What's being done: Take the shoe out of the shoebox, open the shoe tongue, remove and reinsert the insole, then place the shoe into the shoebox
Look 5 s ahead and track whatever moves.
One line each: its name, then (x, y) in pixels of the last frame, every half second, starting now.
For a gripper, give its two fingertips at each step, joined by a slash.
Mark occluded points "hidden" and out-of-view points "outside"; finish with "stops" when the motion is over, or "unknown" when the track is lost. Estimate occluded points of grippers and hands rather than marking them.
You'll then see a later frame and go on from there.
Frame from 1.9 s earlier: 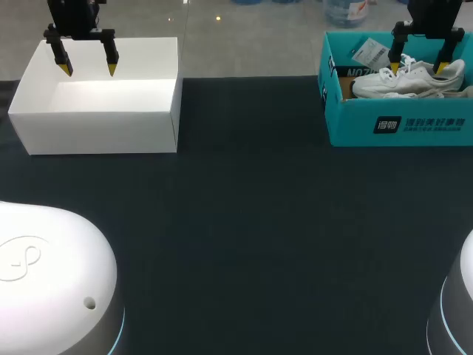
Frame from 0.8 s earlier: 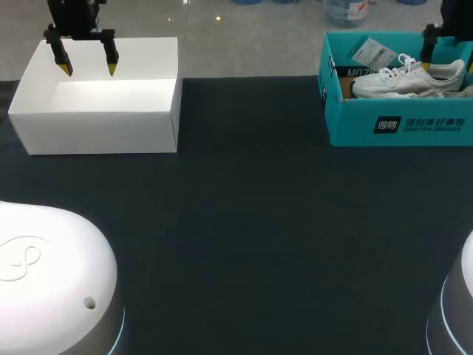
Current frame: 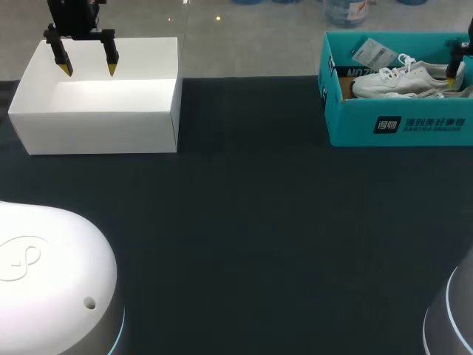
white sneaker: (421, 108) (421, 108) (421, 108) (422, 105) (425, 82) (425, 61) (420, 52) (415, 50) (389, 62) (348, 84) (316, 117)
robot's right gripper: (452, 87)/outside (445, 103)/outside (462, 108)/outside (471, 104)/outside outside outside outside outside (448, 49)/(452, 49) (408, 68)/(412, 68) (379, 99)/(384, 100)

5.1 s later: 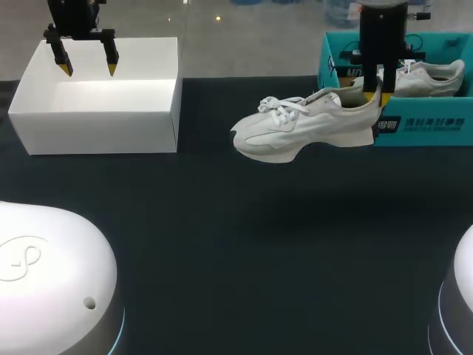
white sneaker: (310, 124) (289, 160) (274, 201) (267, 213) (259, 225) stops
robot's right gripper: (375, 106)/(380, 106) (357, 136)/(362, 136) (337, 173)/(342, 174) (320, 202)/(323, 203) (310, 204)/(327, 206) (297, 165)/(339, 166) (307, 153)/(349, 154) (309, 156)/(347, 147) (326, 173)/(350, 150) (339, 182)/(343, 149) (357, 179)/(345, 146)

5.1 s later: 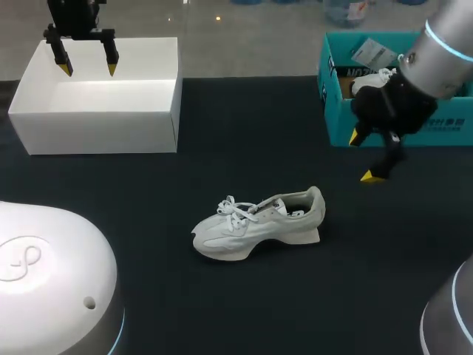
robot's right gripper: (363, 180)/(352, 147) (390, 197)/(383, 163) (386, 211)/(382, 176) (385, 219)/(379, 184) (384, 217)/(379, 183) (384, 217)/(379, 183) (385, 217)/(379, 183) (380, 221)/(373, 187) (358, 223)/(351, 190) (340, 219)/(330, 188) (323, 225)/(315, 195)

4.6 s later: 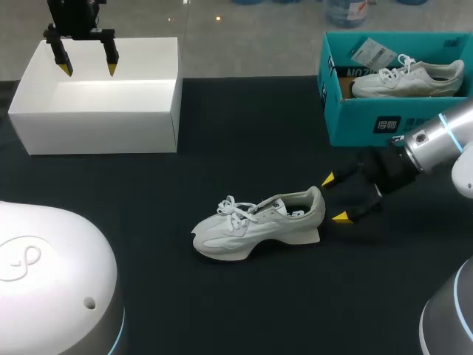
robot's left gripper: (73, 75)/(110, 74) (73, 75)/(110, 74) (73, 75)/(110, 74) (73, 75)/(110, 74) (73, 75)/(110, 74) (73, 75)/(110, 74) (73, 75)/(110, 74) (73, 75)/(110, 74) (74, 76)/(111, 76) (104, 96)/(143, 94) (138, 133)/(180, 133)
robot's right gripper: (336, 220)/(326, 190) (321, 227)/(313, 197) (310, 233)/(301, 203) (304, 237)/(296, 207) (303, 234)/(298, 208) (309, 238)/(307, 211) stops

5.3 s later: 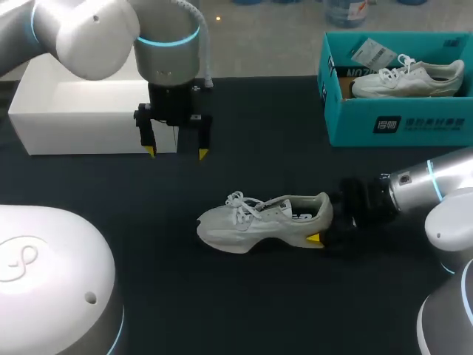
robot's left gripper: (155, 152)/(197, 154) (186, 178)/(226, 184) (223, 189)/(261, 198) (255, 192)/(293, 201) (263, 193)/(301, 200) (257, 200)/(295, 208) (251, 202)/(288, 209) (249, 199)/(272, 201) (247, 194)/(248, 194) (216, 196)/(217, 196) (202, 210)/(203, 210)

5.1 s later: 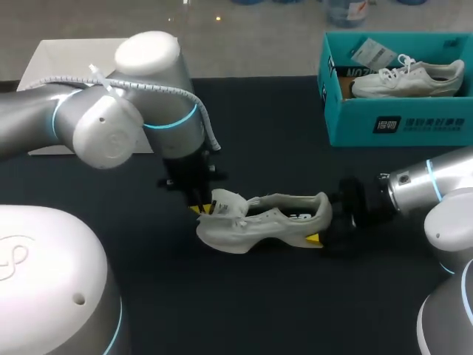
robot's left gripper: (202, 211)/(204, 211) (199, 203)/(227, 202) (211, 173)/(241, 185) (225, 167)/(242, 194) (247, 174)/(247, 194) (277, 196)/(277, 196) (286, 202)/(286, 202) (291, 202)/(291, 203) (291, 214)/(291, 214) (282, 223)/(282, 224) (282, 225)/(281, 234)

